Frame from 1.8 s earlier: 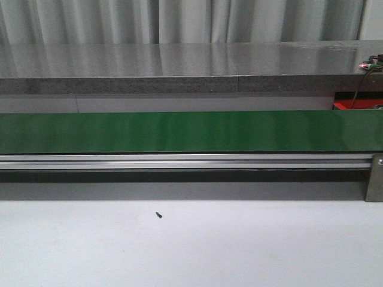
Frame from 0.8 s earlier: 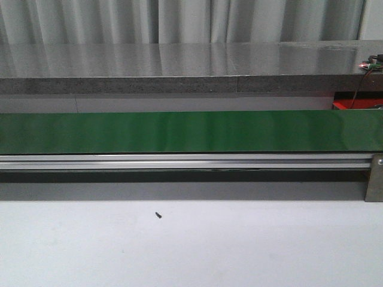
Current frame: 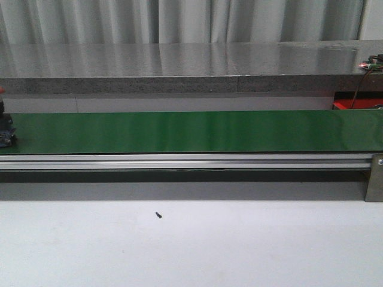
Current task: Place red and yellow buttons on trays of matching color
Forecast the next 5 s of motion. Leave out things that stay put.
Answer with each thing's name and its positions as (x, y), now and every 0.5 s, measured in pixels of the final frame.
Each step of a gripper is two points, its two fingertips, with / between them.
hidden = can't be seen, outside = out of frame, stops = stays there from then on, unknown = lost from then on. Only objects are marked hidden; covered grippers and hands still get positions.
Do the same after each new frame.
red mushroom push button: (1, 118) (19, 117) (40, 117) (61, 117) (81, 117) (103, 117) (126, 117) (149, 116) (171, 116) (193, 116) (217, 116)
red mushroom push button: hidden hidden hidden hidden hidden hidden hidden hidden hidden (22, 108) (39, 107)
robot's right gripper: outside outside outside outside outside outside outside outside outside outside (290, 7)/(301, 10)

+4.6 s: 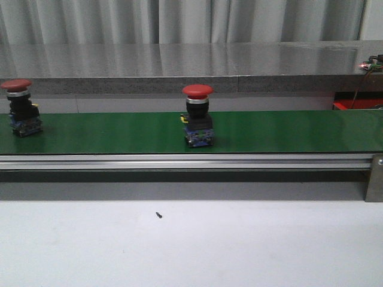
red mushroom push button: (198, 116) (222, 116) (245, 116) (286, 101) (355, 65) hidden hidden hidden hidden hidden hidden
red mushroom push button: (22, 108) (43, 107) (64, 107) (85, 107) (106, 107) (125, 107) (144, 107) (164, 106) (186, 106) (209, 106) (231, 106)
robot's right gripper: outside (266, 21)/(291, 25) (229, 92)/(262, 93) (243, 113)/(261, 112) (323, 59)/(342, 58) outside outside outside outside outside outside

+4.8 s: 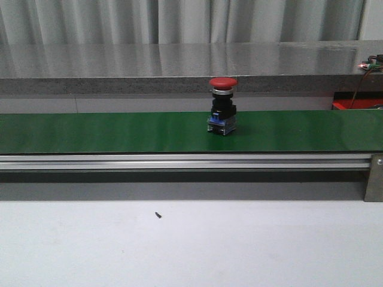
red mushroom push button: (223, 106) (244, 106) (265, 105) (281, 105) (293, 99) hidden hidden hidden hidden hidden hidden
robot's right gripper: outside outside (301, 101)/(325, 90) (284, 119)/(308, 105) (285, 121)/(299, 114) (347, 51)/(364, 48) outside outside outside outside outside

